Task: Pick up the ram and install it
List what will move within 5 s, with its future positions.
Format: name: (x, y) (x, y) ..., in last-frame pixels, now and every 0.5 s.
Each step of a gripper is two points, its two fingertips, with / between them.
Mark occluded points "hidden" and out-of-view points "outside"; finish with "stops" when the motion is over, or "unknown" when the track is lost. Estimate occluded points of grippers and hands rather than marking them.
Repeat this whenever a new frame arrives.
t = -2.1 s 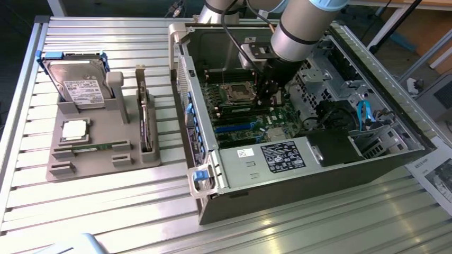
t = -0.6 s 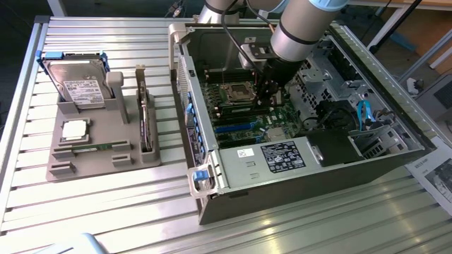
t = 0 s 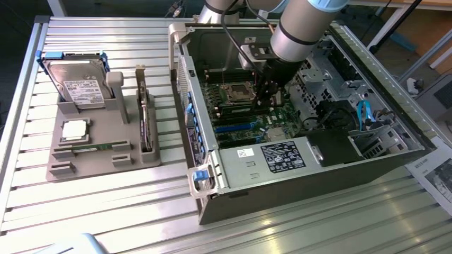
black robot gripper: (255, 107)/(254, 104) (255, 108)/(254, 105) (255, 108)/(254, 106) (254, 109)/(254, 107) (254, 110)/(254, 106) (255, 111)/(254, 106) (255, 111)/(254, 105) (256, 109)/(254, 103) (257, 106)/(256, 100) (259, 103)/(257, 97) (261, 99)/(258, 93)

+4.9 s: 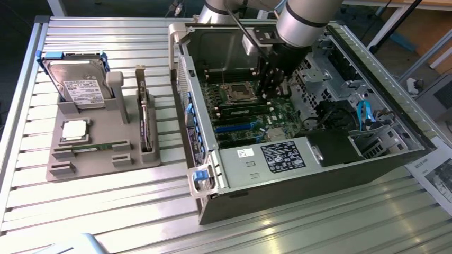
black robot gripper: (260, 101)/(258, 95) (264, 93)/(261, 86) (267, 85)/(265, 79) (270, 78)/(268, 72) (271, 78)/(268, 71) (271, 78)/(268, 71) (271, 77)/(269, 73) (270, 76)/(270, 74) (270, 76)/(270, 74) (273, 76)/(272, 74) (279, 75)/(278, 73)

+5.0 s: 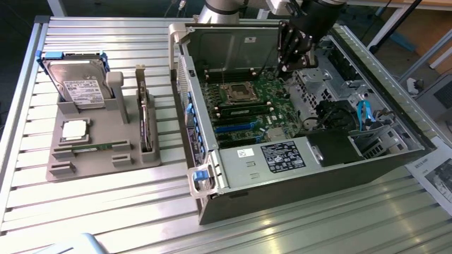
black robot gripper: (279, 75)/(278, 73) (285, 75)/(284, 73) (287, 77)/(286, 74) (287, 78)/(287, 76) (285, 83)/(284, 80) (283, 87)/(282, 85) (280, 91)/(280, 89) (279, 94)/(278, 92) (277, 97)/(276, 95) (275, 102)/(274, 100) (274, 102)/(273, 100)

